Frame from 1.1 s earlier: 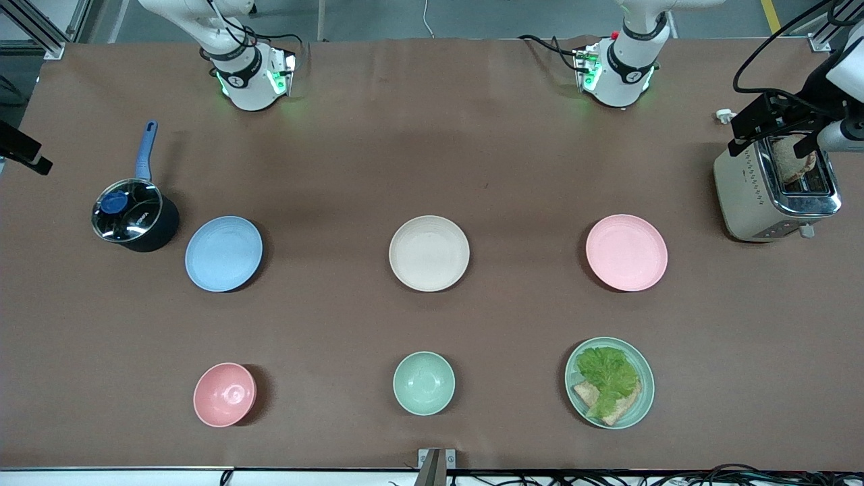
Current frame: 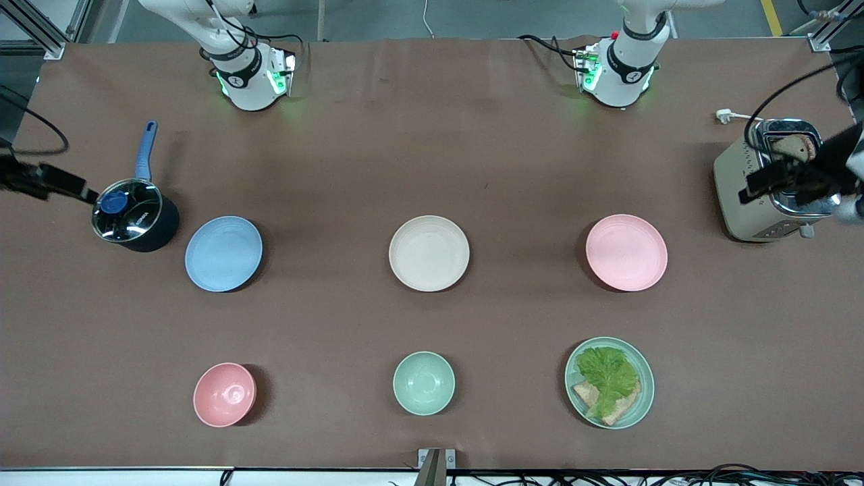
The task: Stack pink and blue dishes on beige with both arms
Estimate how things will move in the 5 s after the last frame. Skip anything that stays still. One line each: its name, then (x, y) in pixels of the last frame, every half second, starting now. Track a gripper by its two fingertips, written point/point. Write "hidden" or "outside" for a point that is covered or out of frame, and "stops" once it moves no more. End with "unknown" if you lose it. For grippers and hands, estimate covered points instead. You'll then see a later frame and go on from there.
pink plate: (626, 252) (626, 252) (626, 252) (625, 252) (620, 252) (594, 250) (504, 236) (450, 243) (429, 244) (429, 251) (429, 251)
blue plate: (224, 254) (224, 254) (224, 254) (224, 254) (224, 254) (216, 256) (184, 266) (192, 274) (259, 275) (323, 267) (362, 258)
robot's left gripper: (735, 204)/(787, 205) (674, 260)/(715, 263) (649, 254)/(682, 254) (649, 244)/(671, 243) (657, 245)/(661, 245) (639, 246)/(641, 246) (536, 222)/(538, 222) (484, 231)/(486, 231) (463, 227)/(465, 226) (464, 235)/(474, 233) (494, 245)/(532, 238)
robot's right gripper: (53, 197)/(96, 201) (119, 258)/(150, 258) (158, 270)/(181, 265) (177, 262)/(194, 258) (188, 259)/(196, 256) (188, 260)/(188, 260) (137, 272)/(138, 272) (144, 274)/(145, 274) (218, 267)/(220, 267) (280, 254)/(281, 254) (322, 246)/(323, 246)

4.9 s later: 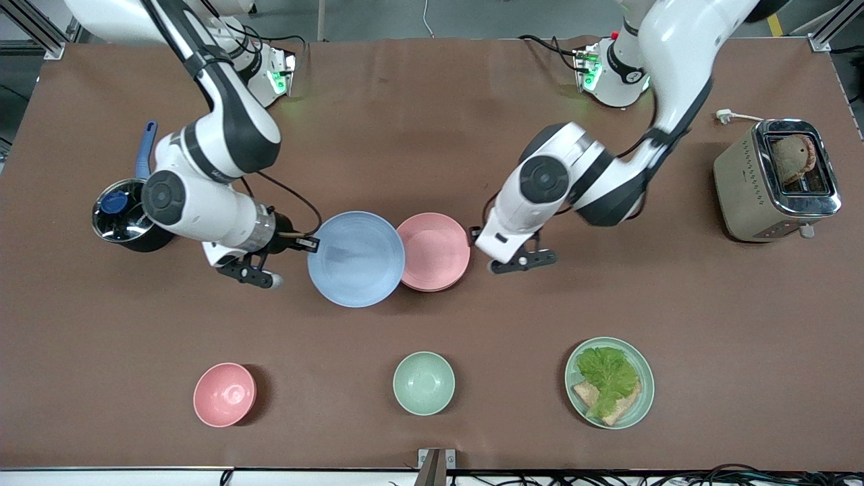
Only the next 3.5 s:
blue plate: (356, 259) (386, 253) (415, 247) (420, 249) stops
robot's left gripper: (481, 243)/(514, 237) (576, 242)/(623, 241) (714, 182)/(771, 186) (776, 147)/(841, 149) (777, 162)/(844, 163) (775, 159)/(841, 160) (776, 159)/(841, 157) (771, 159)/(834, 158)
robot's right gripper: (314, 247)/(316, 247) (357, 239)/(359, 239) (384, 234)/(386, 235) (384, 238)/(386, 238) (365, 241)/(382, 245) (220, 226)/(259, 238) (72, 197)/(118, 207) outside/(36, 165)

